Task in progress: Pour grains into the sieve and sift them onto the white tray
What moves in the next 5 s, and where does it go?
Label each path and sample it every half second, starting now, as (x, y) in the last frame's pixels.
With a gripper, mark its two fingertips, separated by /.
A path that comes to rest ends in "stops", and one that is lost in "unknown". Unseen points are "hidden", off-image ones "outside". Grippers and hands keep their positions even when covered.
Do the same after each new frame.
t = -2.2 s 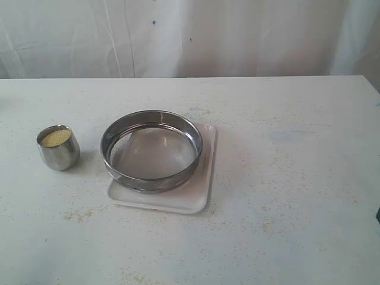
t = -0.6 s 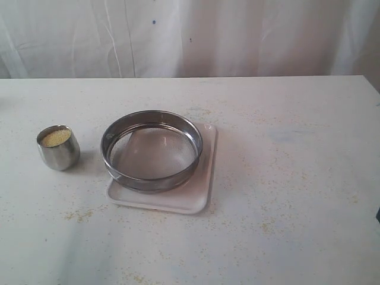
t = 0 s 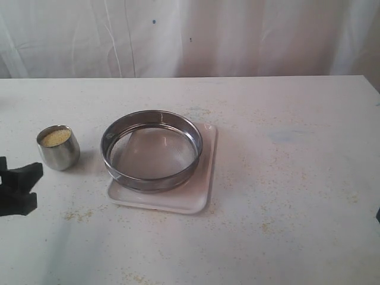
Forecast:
robot's left gripper: (2, 160)/(41, 163) (17, 176)/(69, 175) (31, 156)/(80, 153) (37, 151)/(85, 147) (36, 151)/(83, 147) (38, 138)/(86, 135) (40, 147)/(87, 145) (38, 148)/(85, 145) (40, 139)/(87, 136) (45, 140)/(83, 137) (45, 144)/(84, 143)

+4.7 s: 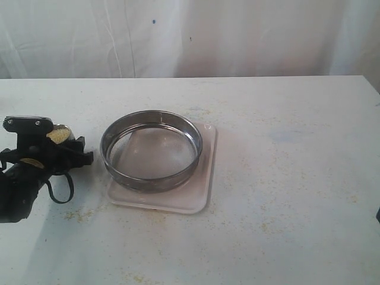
small steel cup: (59, 146) (55, 154) (52, 135) (89, 120) (126, 106) (126, 109) (125, 112) (128, 116) (138, 100) (150, 86) (154, 70)
yellow grains: (57, 137) (52, 144) (50, 126) (92, 114) (134, 102) (140, 120) (145, 138) (154, 154) (162, 160) (165, 160) (166, 160)
robot's left gripper: (48, 140)/(86, 138) (42, 146)/(81, 145) (40, 128)/(81, 131) (84, 104)/(121, 120) (122, 93)/(144, 125) (125, 100)/(138, 135) (121, 95)/(125, 133) (139, 104)/(131, 141) (153, 86)/(131, 118) (173, 80)/(141, 103) (171, 59)/(139, 84)

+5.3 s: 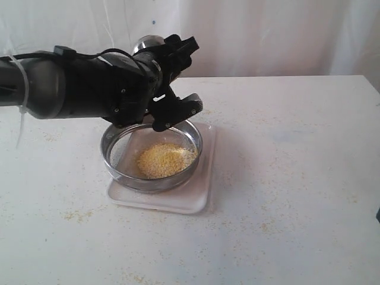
small steel cup: (153, 60) (143, 73) (97, 91) (45, 118) (23, 140) (26, 149) (28, 152) (29, 155) stops
robot's left gripper: (178, 48)/(145, 75) (173, 54)/(138, 82) (86, 46)/(110, 90) (29, 100)/(72, 120) (11, 134)/(53, 132) (18, 142)/(58, 141) (20, 150)/(59, 148) (22, 148)/(60, 146) (22, 148)/(60, 146) (17, 154)/(56, 149) (18, 151)/(57, 149)

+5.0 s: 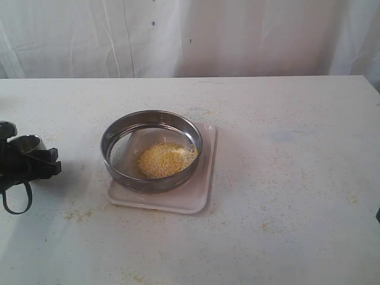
robot's left gripper: (18, 151)/(57, 149) (17, 148)/(58, 147) (13, 150)/(61, 147) outside/(50, 141) outside/(36, 126) (12, 110)/(14, 110) (13, 104)/(15, 104) (5, 93)/(8, 93) outside outside outside

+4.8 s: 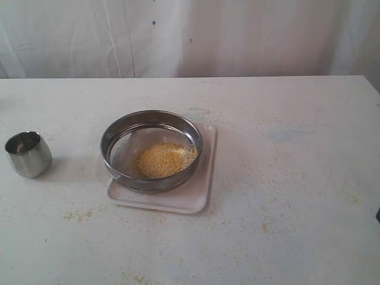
robot's right gripper: outside outside outside outside outside outside outside outside (234, 130)/(256, 125) (187, 122)/(211, 116) (182, 131)/(203, 124)

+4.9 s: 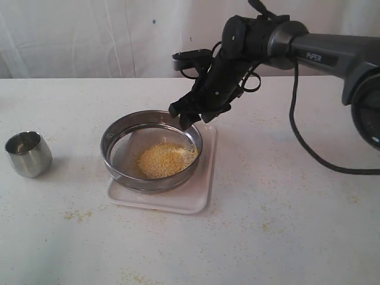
round metal sieve: (151, 151) (151, 151) (150, 154) (149, 156) (149, 157) (148, 144) (150, 141) (161, 135) (152, 138) (151, 137) (160, 132)
robot's right gripper: (182, 128)/(203, 121) (183, 141)/(202, 134) (185, 143)/(200, 137) (180, 146)/(193, 140) (184, 136)/(186, 135) (185, 120)/(187, 119) (184, 120)/(186, 119) (197, 121)/(199, 120) (196, 120)/(198, 120) (190, 119)/(192, 119) (195, 118)/(197, 117)

